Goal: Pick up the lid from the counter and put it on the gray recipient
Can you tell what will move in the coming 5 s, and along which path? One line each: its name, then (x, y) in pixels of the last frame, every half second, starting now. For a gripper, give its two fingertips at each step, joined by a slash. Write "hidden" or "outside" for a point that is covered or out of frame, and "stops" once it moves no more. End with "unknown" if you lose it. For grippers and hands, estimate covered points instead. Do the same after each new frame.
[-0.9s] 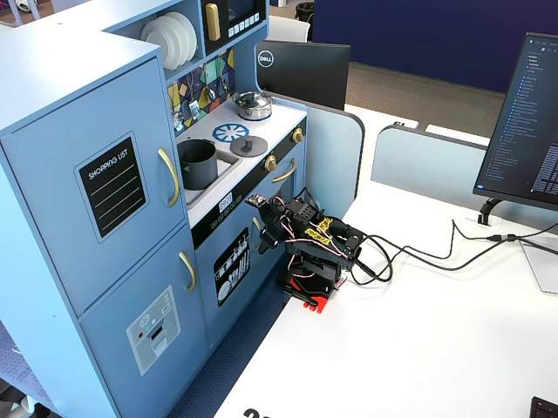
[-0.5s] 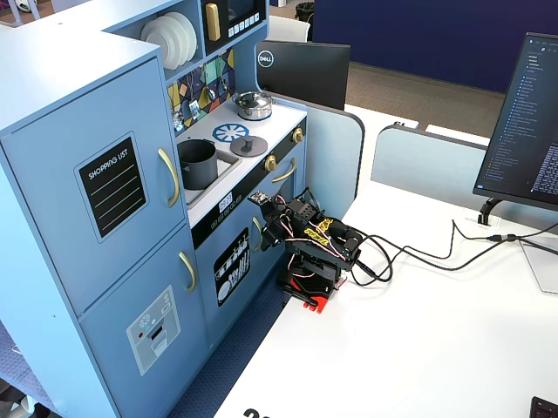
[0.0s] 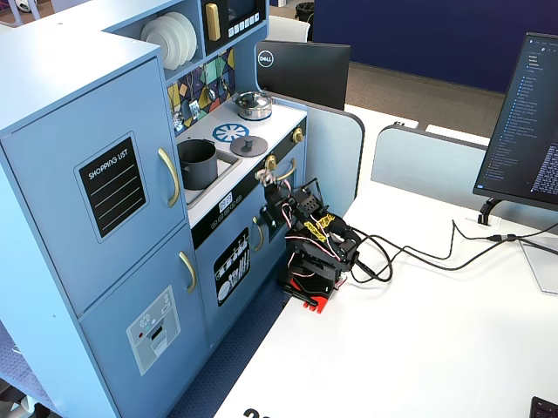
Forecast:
gray round lid: (248, 146) (248, 146) (248, 146) (248, 146) (250, 146) (251, 146) (251, 142) (242, 124) (218, 125) (200, 133) (195, 147)
black robot gripper: (258, 224)/(261, 222) (257, 169)/(259, 166) (245, 152)/(249, 148) (242, 150)/(249, 144) (244, 148)/(250, 143) (245, 146)/(251, 142) (245, 141)/(250, 137) (236, 122)/(241, 119) (214, 122)/(217, 118) (195, 131)/(199, 126) (188, 145)/(191, 140)

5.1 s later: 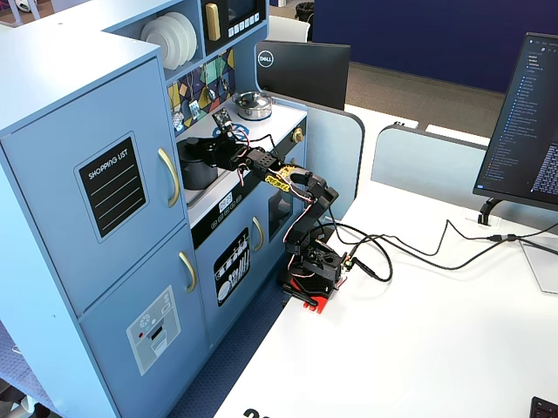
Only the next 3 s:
black robot gripper: (187, 148)/(190, 143) (188, 150)/(193, 145) (181, 158)/(191, 140) (196, 167)/(217, 151) (245, 222)/(249, 219) (261, 258)/(263, 256) (261, 258)/(263, 256)

